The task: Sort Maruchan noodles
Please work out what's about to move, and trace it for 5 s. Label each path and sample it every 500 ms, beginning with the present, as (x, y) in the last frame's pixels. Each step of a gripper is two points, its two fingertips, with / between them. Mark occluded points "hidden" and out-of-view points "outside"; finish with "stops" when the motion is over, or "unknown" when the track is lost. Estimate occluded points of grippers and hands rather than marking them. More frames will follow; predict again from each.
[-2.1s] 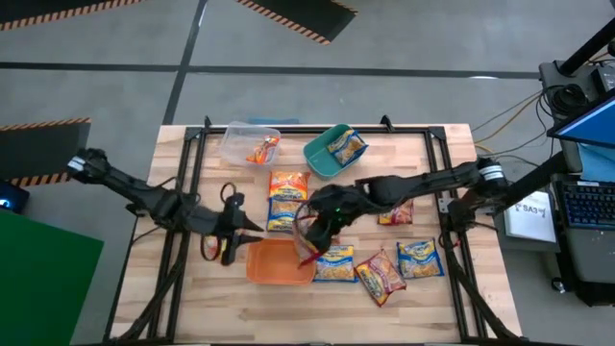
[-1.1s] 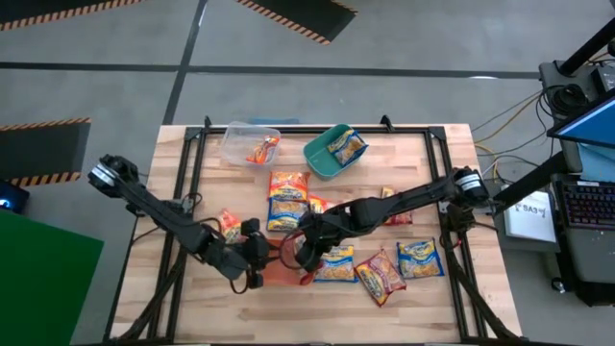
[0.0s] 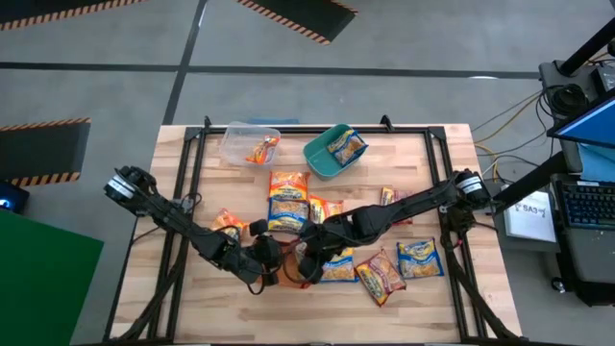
robot's left gripper: (290, 246)/(291, 251) (291, 246)/(292, 251) (290, 260)/(289, 266) (282, 252)/(282, 258) (287, 239)/(287, 245) (291, 203)/(292, 209) (291, 192)/(291, 198) (278, 194)/(278, 200) (283, 178)/(286, 189) (289, 181)/(291, 193) (289, 182)/(292, 194)
robot's right gripper: (303, 263)/(303, 262) (303, 268)/(306, 260) (326, 250)/(326, 243) (336, 238)/(336, 236) (342, 227)/(342, 225) (341, 193)/(341, 191) (342, 175)/(342, 174) (345, 178)/(345, 177) (345, 168)/(345, 166) (348, 157)/(348, 156) (344, 159)/(345, 158)

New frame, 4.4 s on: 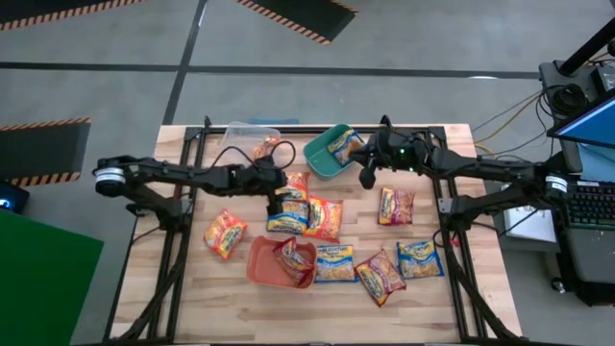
robot's left gripper: (288, 180)/(291, 193) (289, 182)/(292, 194) (288, 183)/(291, 194) (288, 183)/(291, 194) (287, 183)/(290, 195) (287, 181)/(290, 190) (291, 181)/(293, 185) (292, 181)/(294, 184) (289, 185)/(290, 187) (282, 190)/(283, 192) (280, 191)/(281, 193)

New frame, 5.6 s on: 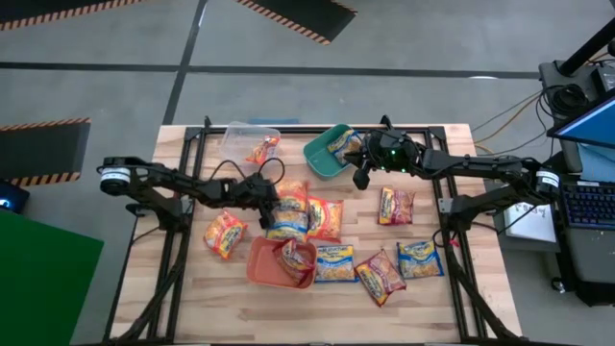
robot's left gripper: (279, 203)/(280, 205) (281, 197)/(282, 199) (271, 195)/(272, 197) (270, 196)/(270, 198) (269, 196)/(271, 198) (267, 191)/(273, 197) (269, 191)/(276, 196) (271, 193)/(279, 197) (273, 192)/(281, 196) (278, 194)/(280, 195) (280, 192)/(281, 192)
robot's right gripper: (343, 157)/(344, 156) (343, 158)/(343, 157) (327, 176)/(327, 175) (305, 179)/(306, 177) (298, 195)/(298, 193) (300, 194)/(301, 193) (299, 195)/(299, 193) (302, 199)/(302, 198) (302, 199)/(302, 197) (301, 198)/(302, 197) (301, 191)/(301, 189)

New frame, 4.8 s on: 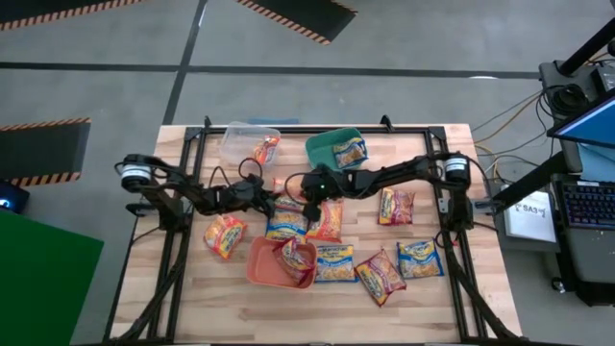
orange noodle packet: (291, 194) (290, 189) (282, 171) (252, 143) (235, 131) (237, 134) (237, 137) (236, 138) stops
robot's left gripper: (279, 195)/(280, 195) (281, 187)/(281, 187) (275, 175)/(275, 175) (245, 136)/(245, 136) (234, 129)/(234, 129) (234, 131)/(234, 131) (234, 133)/(234, 133) (226, 127)/(229, 131) (237, 126)/(243, 133) (246, 103)/(250, 112) (248, 126)/(248, 131)
robot's right gripper: (300, 194)/(300, 193) (306, 185)/(307, 183) (317, 180)/(317, 179) (322, 171)/(322, 170) (325, 174)/(325, 172) (325, 172)/(326, 171) (325, 172)/(326, 171) (325, 172)/(326, 171) (325, 172)/(325, 171) (325, 172)/(325, 171) (329, 188)/(329, 187)

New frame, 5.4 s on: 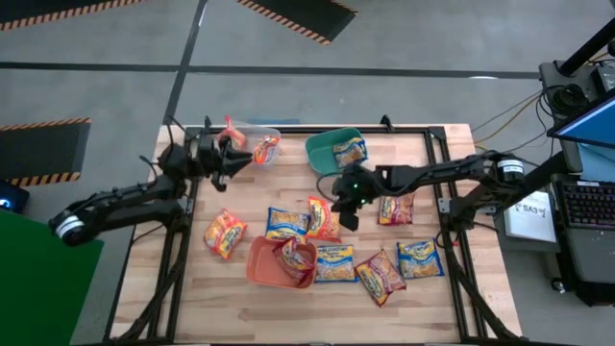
orange noodle packet: (324, 219) (330, 212) (335, 205) (336, 205) (336, 205) (337, 204) (340, 202) stops
robot's left gripper: (253, 155)/(252, 159) (257, 180)/(256, 184) (260, 183)/(258, 187) (262, 184)/(260, 188) (262, 184)/(260, 188) (262, 184)/(260, 188) (262, 184)/(260, 188) (266, 177)/(266, 181) stops
robot's right gripper: (331, 211)/(331, 210) (331, 214)/(331, 213) (342, 201)/(342, 200) (340, 201)/(340, 199) (340, 201)/(340, 199) (346, 205)/(346, 204) (353, 203)/(353, 202) (358, 200)/(359, 198) (356, 200)/(364, 194) (370, 202)/(382, 195) (387, 209)/(398, 204)

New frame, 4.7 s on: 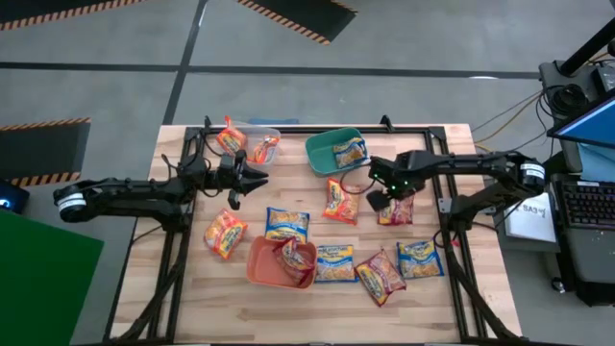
dark red noodle packet: (396, 206) (396, 206) (394, 201) (386, 190) (367, 174) (343, 171) (318, 167) stops
robot's left gripper: (268, 176)/(268, 180) (268, 176)/(268, 180) (268, 176)/(268, 180) (268, 175)/(268, 179) (268, 175)/(268, 179) (267, 173)/(266, 177) (264, 169)/(263, 174) (265, 160)/(263, 174) stops
robot's right gripper: (381, 206)/(394, 200) (386, 207)/(395, 202) (387, 203)/(387, 203) (381, 188)/(381, 188) (364, 173)/(364, 173) (335, 167)/(335, 167) (319, 165)/(319, 165) stops

